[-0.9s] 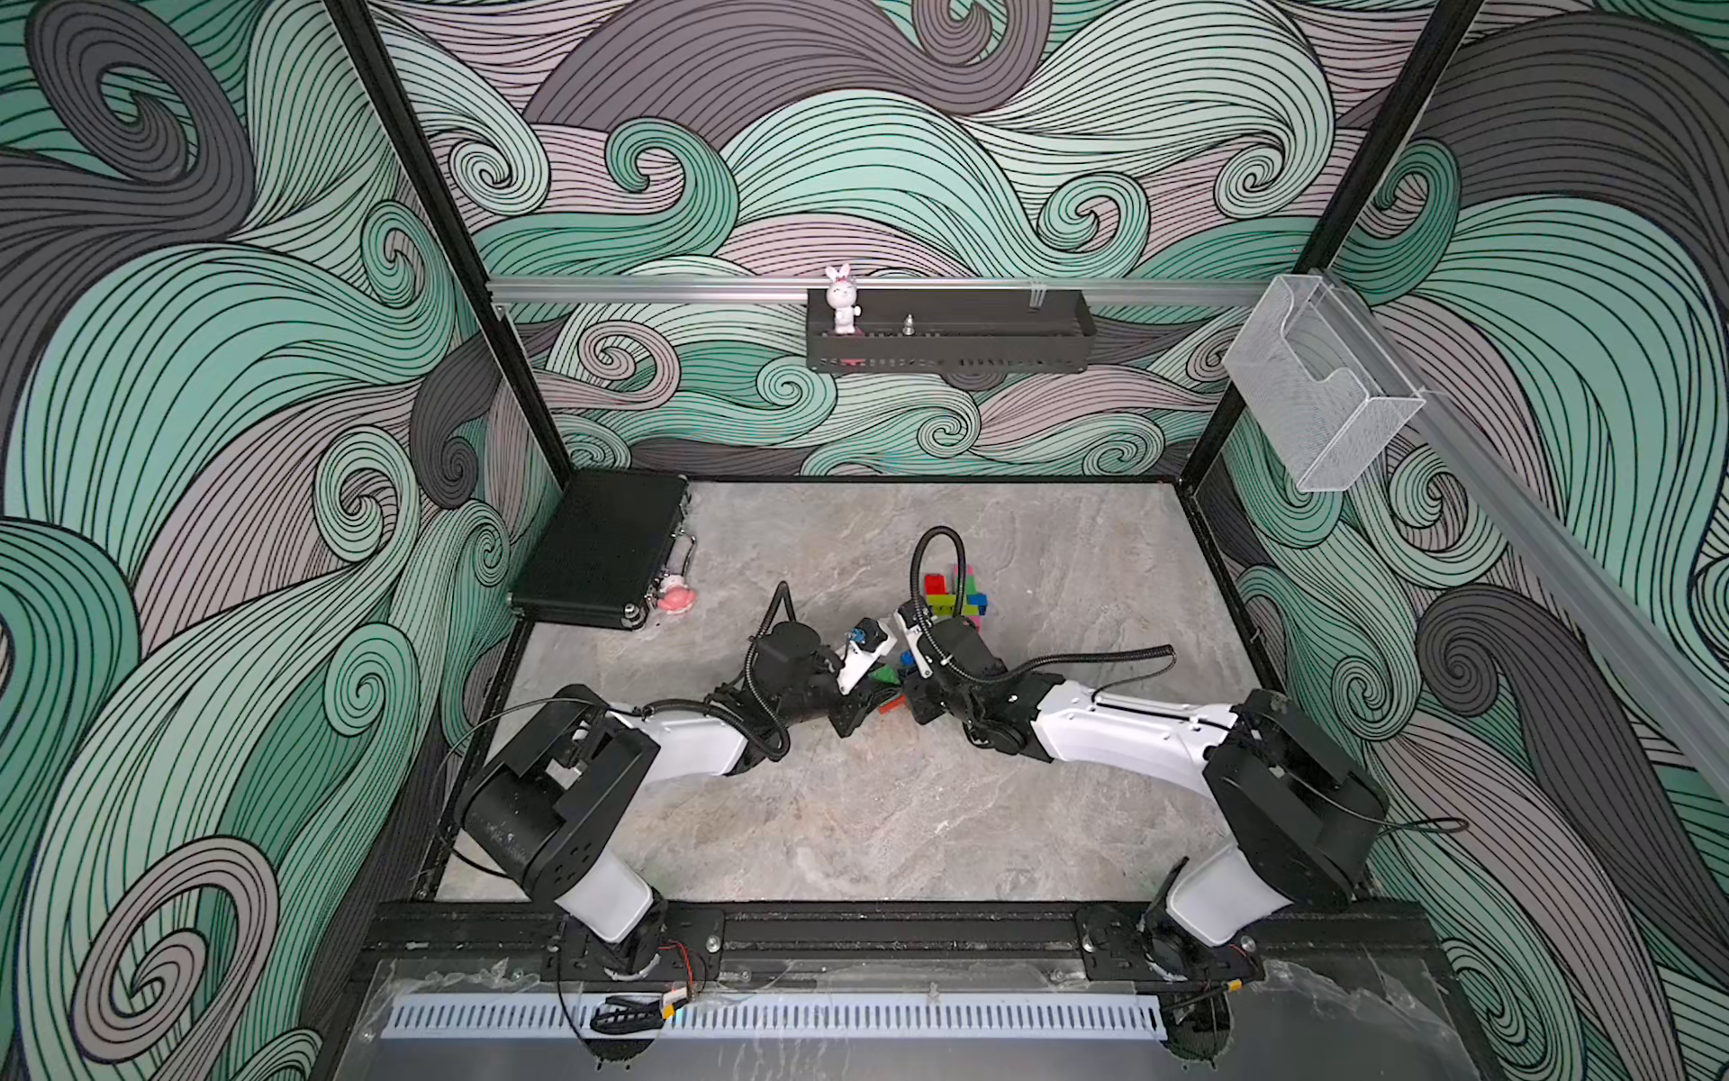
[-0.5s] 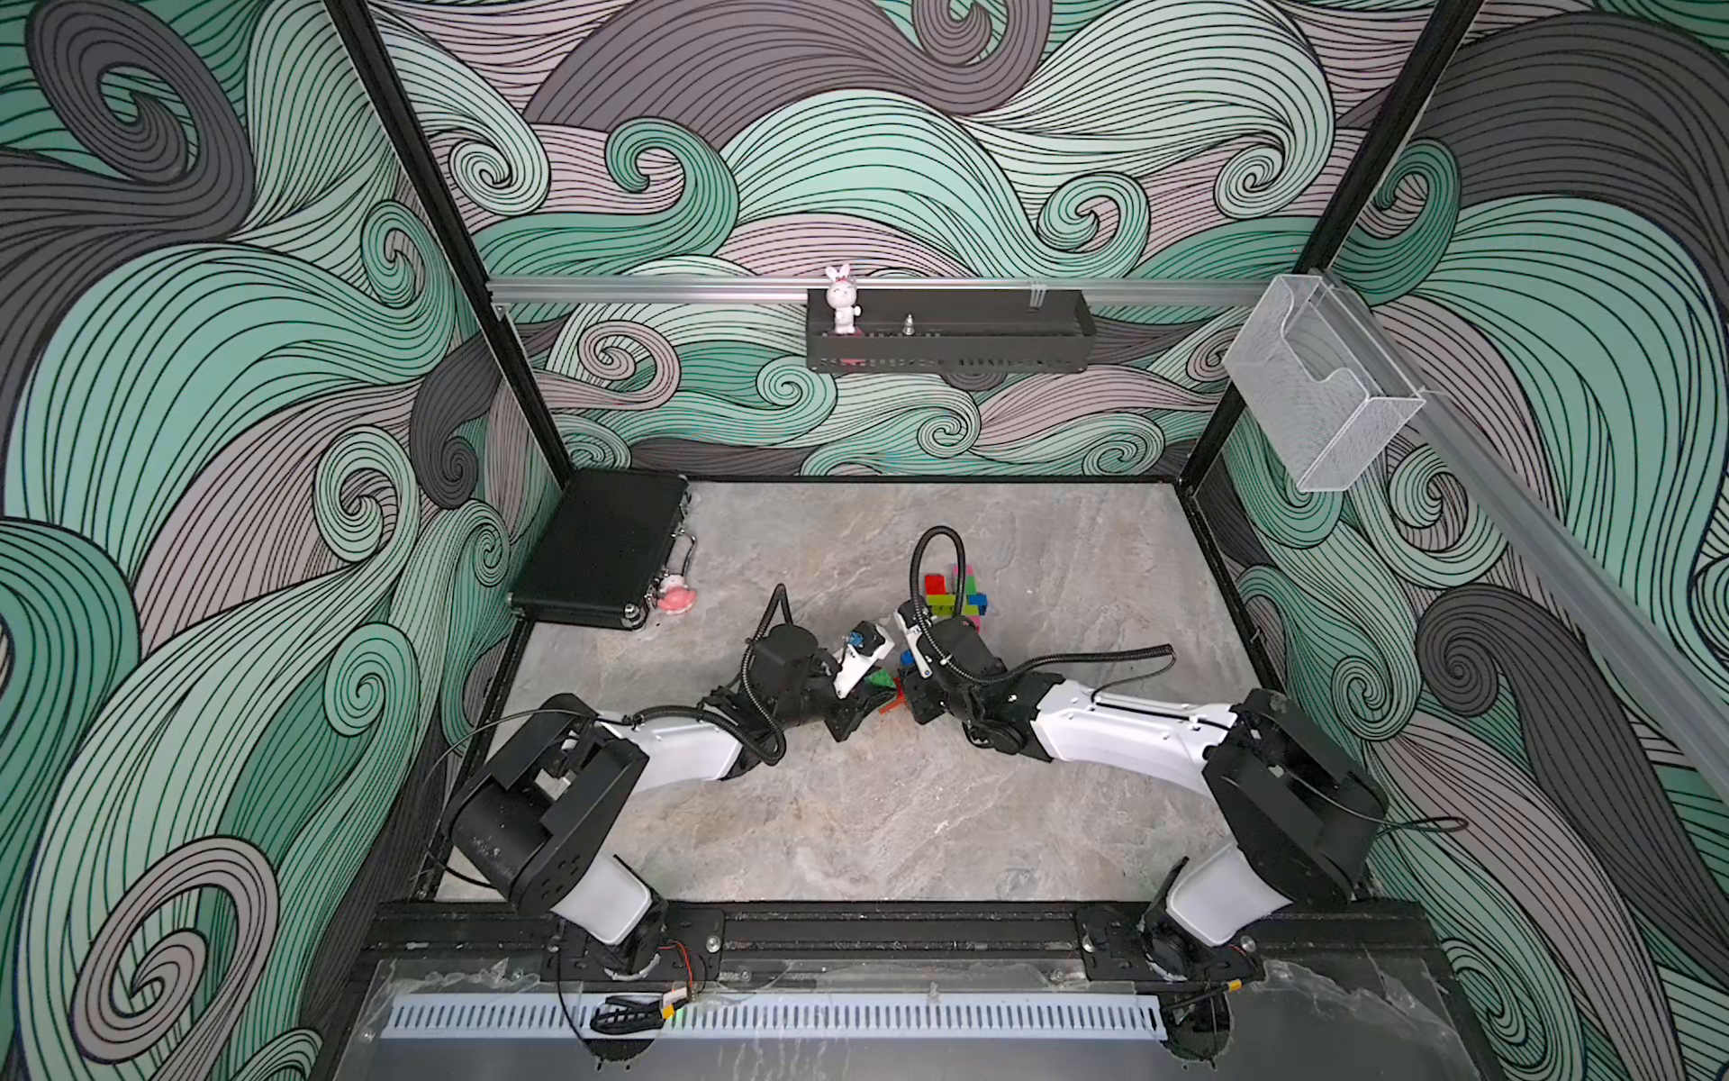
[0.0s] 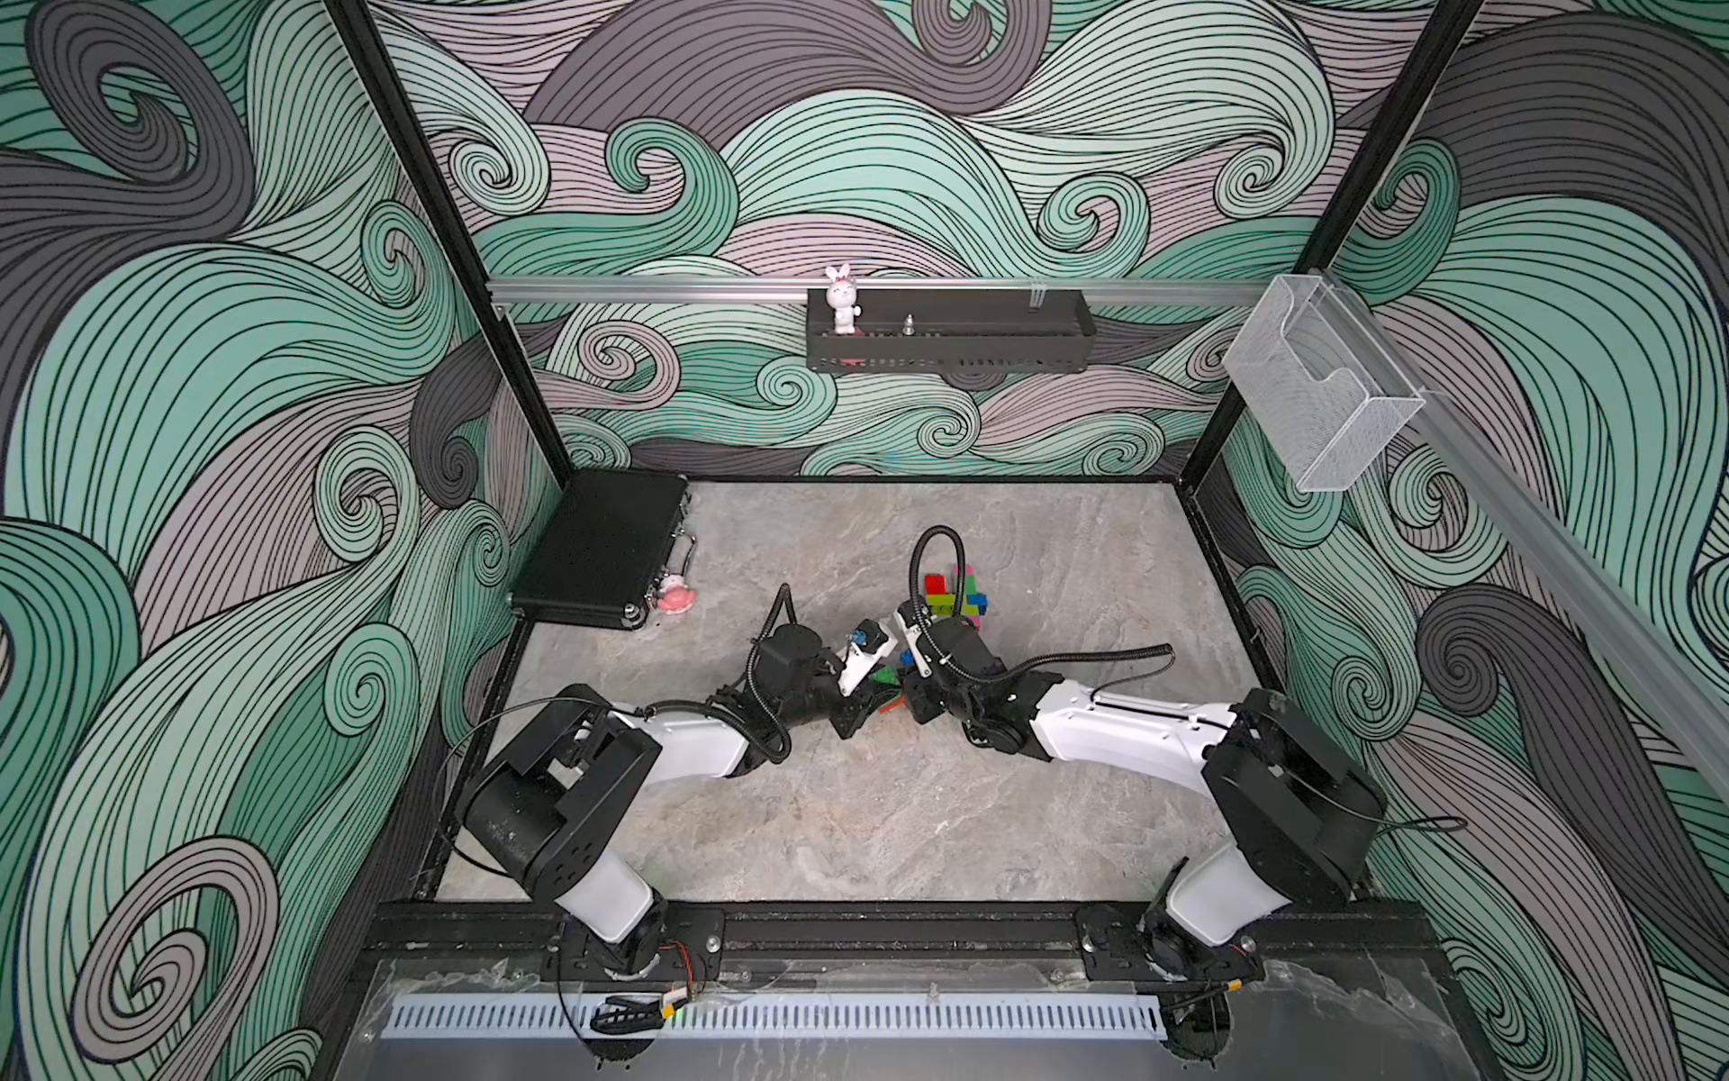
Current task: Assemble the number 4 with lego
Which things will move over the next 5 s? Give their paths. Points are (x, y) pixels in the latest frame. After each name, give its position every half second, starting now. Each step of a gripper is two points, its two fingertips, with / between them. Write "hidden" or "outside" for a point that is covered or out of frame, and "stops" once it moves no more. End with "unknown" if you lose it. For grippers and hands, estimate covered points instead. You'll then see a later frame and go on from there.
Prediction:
red, green and blue lego assembly: (889, 678) (889, 678) (893, 680) (894, 683) (894, 684) (894, 683) (894, 681) (897, 679) (889, 655) (868, 613) (856, 600)
robot's left gripper: (883, 672)/(895, 689) (885, 676)/(896, 693) (857, 681)/(895, 730) (868, 682)/(896, 724) (883, 675)/(904, 708) (885, 683)/(902, 710) (888, 681)/(900, 701) (888, 682)/(899, 700) (878, 675)/(891, 692) (838, 587)/(854, 593) (837, 607)/(850, 602)
robot's right gripper: (902, 674)/(920, 664) (901, 674)/(919, 663) (901, 673)/(920, 662) (900, 674)/(919, 663) (900, 674)/(918, 663) (900, 674)/(918, 663) (900, 674)/(918, 663) (900, 675)/(920, 663) (925, 690)/(975, 660) (1013, 654)/(1079, 652) (1024, 667)/(1090, 669)

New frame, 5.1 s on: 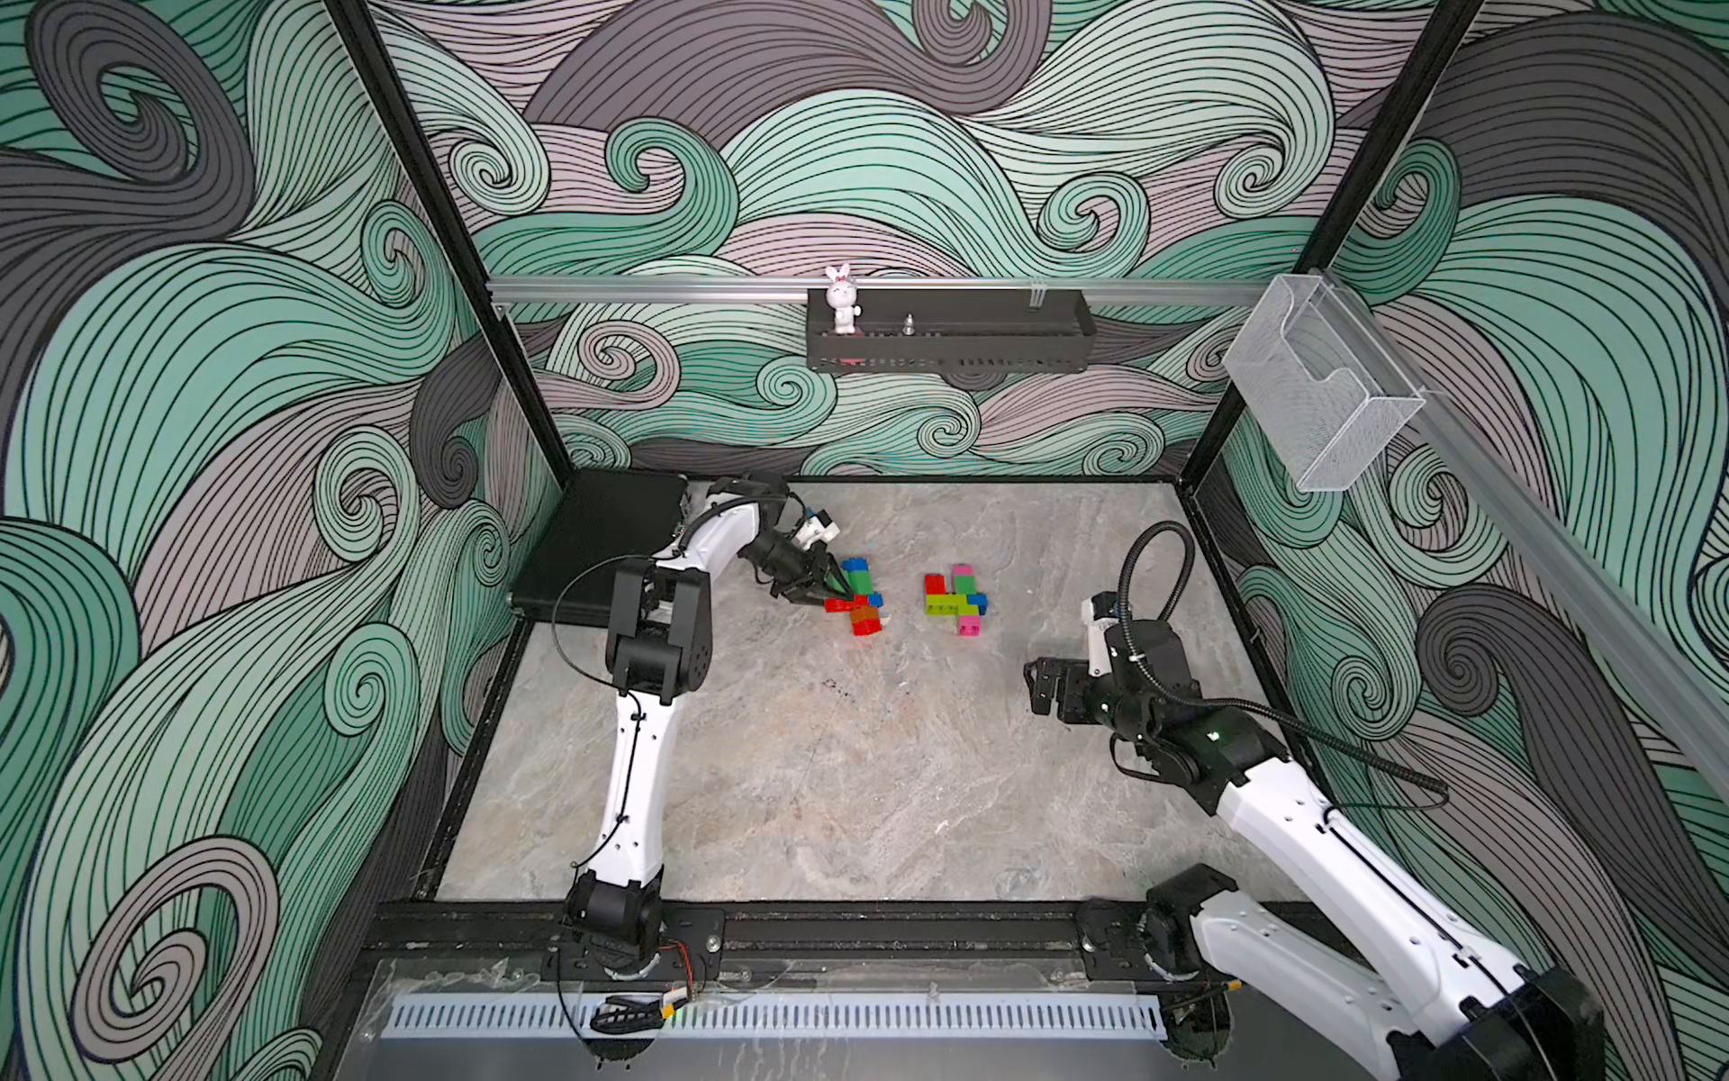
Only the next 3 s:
robot's left gripper: (842, 604)/(854, 598) (855, 605)/(865, 596) (843, 605)/(859, 588) (804, 602)/(830, 581) (646, 602)/(702, 584) (583, 657)/(650, 636) (629, 658)/(694, 650)
robot's right gripper: (1026, 669)/(1092, 672) (1034, 680)/(1101, 683) (1037, 684)/(1104, 687) (1057, 657)/(1128, 665) (1140, 626)/(1210, 659) (1099, 615)/(1166, 627) (1073, 617)/(1137, 619)

